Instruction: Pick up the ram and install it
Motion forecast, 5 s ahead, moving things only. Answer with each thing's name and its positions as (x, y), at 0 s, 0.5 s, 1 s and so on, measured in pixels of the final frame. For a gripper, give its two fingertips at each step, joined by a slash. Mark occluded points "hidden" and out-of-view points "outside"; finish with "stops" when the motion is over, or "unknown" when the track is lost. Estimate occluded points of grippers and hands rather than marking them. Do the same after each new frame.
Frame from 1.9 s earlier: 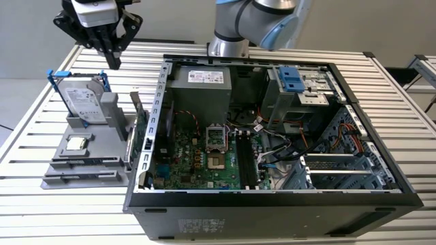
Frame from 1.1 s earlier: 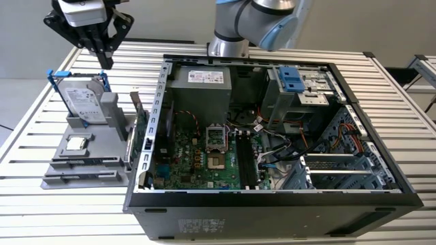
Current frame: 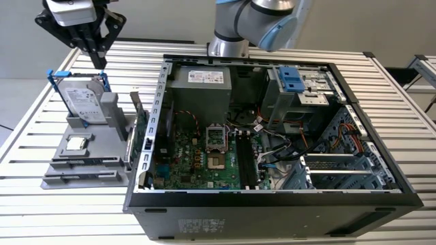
gripper: (102, 66)/(102, 66) (100, 66)/(100, 66) (97, 66)/(97, 66) (95, 66)/(95, 66) (93, 66)/(93, 66) (90, 65)/(90, 65) (88, 65)/(88, 65) (85, 65)/(85, 65) (83, 65)/(83, 65) (80, 65)/(80, 65) (78, 65)/(78, 65)

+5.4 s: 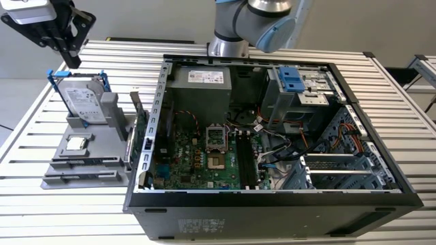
gripper: (76, 65)/(76, 65) (73, 65)/(73, 65) (71, 65)/(71, 65) (69, 65)/(69, 65) (66, 65)/(66, 65) (65, 65)/(65, 65) (64, 65)/(64, 65) (64, 65)/(64, 65) (64, 65)/(64, 65) (63, 67)/(63, 67) (62, 69)/(62, 69)

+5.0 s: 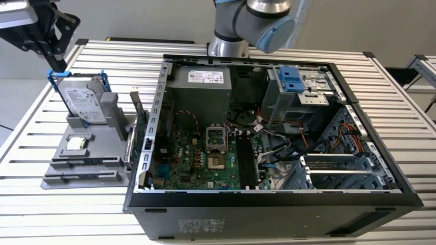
gripper: (62, 69)/(62, 69) (61, 71)/(61, 71) (59, 72)/(59, 72) (59, 74)/(59, 74) (58, 75)/(58, 75) (57, 76)/(57, 76) (56, 77)/(56, 77) (55, 79)/(55, 79) (55, 80)/(55, 80) stops

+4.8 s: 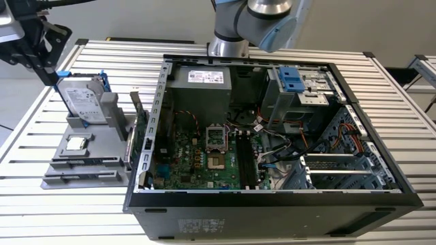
gripper: (53, 82)/(53, 82) (52, 83)/(52, 83) (52, 85)/(52, 85) (51, 86)/(51, 86) (50, 87)/(50, 87) (50, 88)/(50, 88) (49, 89)/(49, 89) (48, 91)/(48, 91) (47, 92)/(47, 92) (46, 94)/(46, 94) (45, 96)/(45, 96)

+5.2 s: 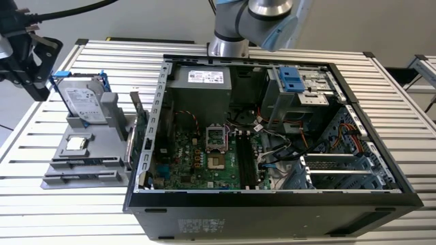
gripper: (44, 97)/(44, 97) (42, 100)/(42, 100) (40, 103)/(40, 103) (39, 106)/(39, 106) (38, 107)/(38, 107) stops

